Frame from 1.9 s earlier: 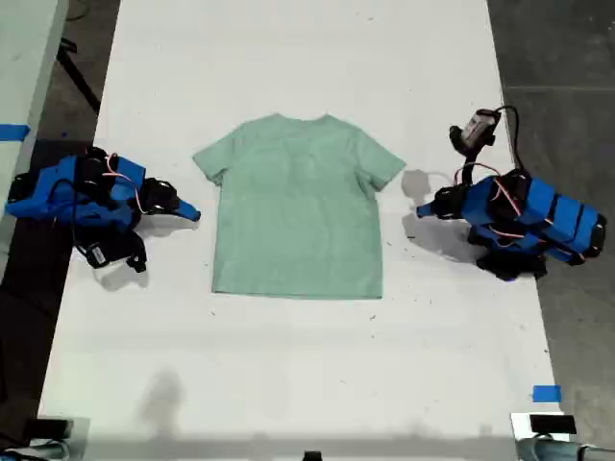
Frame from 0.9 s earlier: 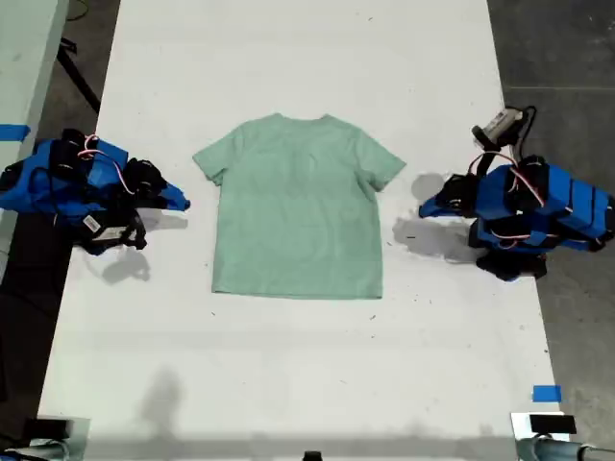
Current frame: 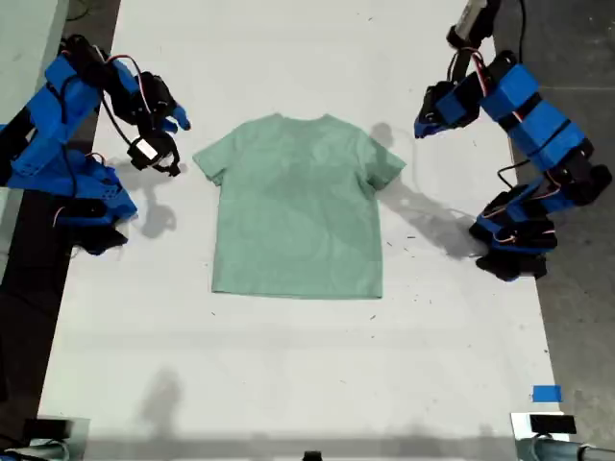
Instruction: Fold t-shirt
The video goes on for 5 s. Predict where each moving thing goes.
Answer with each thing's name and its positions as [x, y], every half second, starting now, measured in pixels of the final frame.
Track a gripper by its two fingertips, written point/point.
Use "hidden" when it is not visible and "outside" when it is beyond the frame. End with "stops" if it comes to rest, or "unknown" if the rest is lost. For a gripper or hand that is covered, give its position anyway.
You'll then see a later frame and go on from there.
mint green t-shirt: [299, 205] [299, 205] [299, 205] [311, 203] [307, 205] [303, 206] [303, 206] [303, 206] [299, 205] stops
robot's left gripper: [179, 130]/[185, 128] [181, 124]/[207, 119] [187, 123]/[213, 118] [189, 128]/[214, 124] [189, 130]/[214, 125] [190, 132]/[215, 128] [197, 141]/[223, 138] [206, 156]/[231, 153] [217, 147]/[227, 147] [213, 138]/[214, 138] [240, 131]/[241, 131]
robot's right gripper: [422, 133]/[420, 132] [418, 137]/[396, 133] [409, 159]/[386, 158] [409, 160]/[408, 160] [377, 138]/[376, 138] [331, 158]/[330, 158] [357, 105]/[340, 101] [379, 121]/[367, 119] [397, 132]/[387, 130] [407, 138]/[399, 136] [408, 142]/[401, 140]

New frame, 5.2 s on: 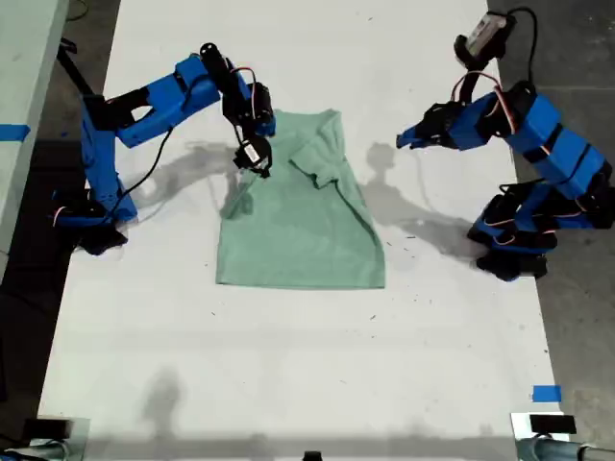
robot's left gripper: [268, 133]/[269, 132] [278, 119]/[297, 118] [273, 116]/[295, 121] [219, 217]/[238, 229] [224, 244]/[243, 256] [222, 244]/[241, 256] [223, 245]/[242, 257] [224, 247]/[243, 258] [235, 263]/[254, 274] [241, 278]/[249, 282] [229, 263]/[234, 266]
robot's right gripper: [410, 143]/[403, 141] [419, 153]/[411, 150] [417, 164]/[410, 161] [416, 222]/[394, 223] [404, 248]/[379, 249] [383, 267]/[379, 267] [373, 253]/[372, 253] [325, 270]/[323, 270] [338, 253]/[319, 257] [343, 250]/[326, 254] [346, 252]/[330, 255]

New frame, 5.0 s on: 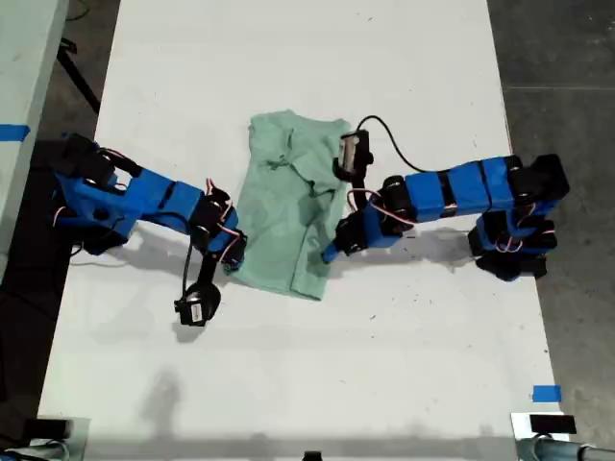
mint green t-shirt: [290, 206] [292, 205] [293, 206] [293, 206] [293, 206] [293, 206] [294, 208] [296, 210] [301, 225] [304, 210] [307, 197]
robot's left gripper: [229, 263]/[234, 266] [260, 278]/[264, 280] [266, 274]/[288, 294] [203, 251]/[210, 255] [222, 270]/[243, 275] [243, 289]/[264, 294] [250, 284]/[269, 288] [248, 279]/[250, 279] [244, 321]/[245, 321] [268, 223]/[269, 223] [279, 169]/[281, 169]
robot's right gripper: [346, 252]/[330, 255] [348, 254]/[333, 257] [356, 250]/[341, 253] [390, 252]/[379, 252] [377, 266]/[350, 268] [349, 275]/[322, 279] [326, 275]/[303, 279] [333, 276]/[332, 276] [344, 305]/[342, 306] [337, 213]/[336, 213] [335, 171]/[334, 171]

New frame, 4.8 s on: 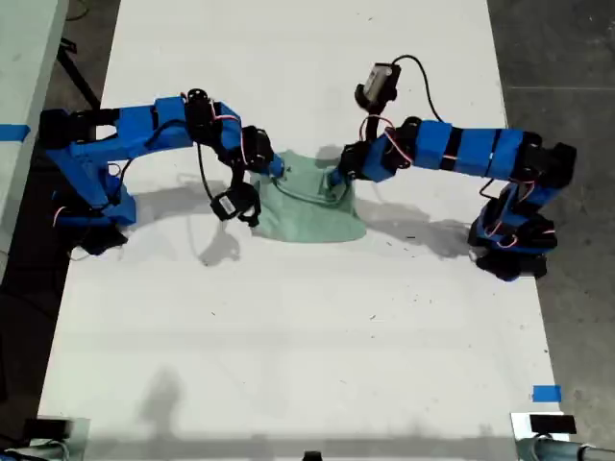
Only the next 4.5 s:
mint green t-shirt: [307, 200] [307, 193] [307, 189] [307, 189] [307, 189] [307, 189] [307, 185] [309, 165] stops
robot's left gripper: [279, 173]/[281, 173] [278, 156]/[302, 155] [230, 125]/[247, 119] [207, 184]/[207, 184] [200, 201]/[200, 201] [197, 203]/[197, 203] [196, 203]/[196, 203] [196, 202]/[196, 202] [195, 211]/[201, 209] [195, 208]/[201, 206]
robot's right gripper: [337, 179]/[336, 179] [345, 148]/[326, 144] [406, 123]/[393, 118] [426, 189]/[426, 189] [356, 197]/[356, 197] [318, 223]/[317, 223] [309, 200]/[309, 200] [328, 110]/[328, 110] [381, 105]/[381, 105] [422, 219]/[422, 219]

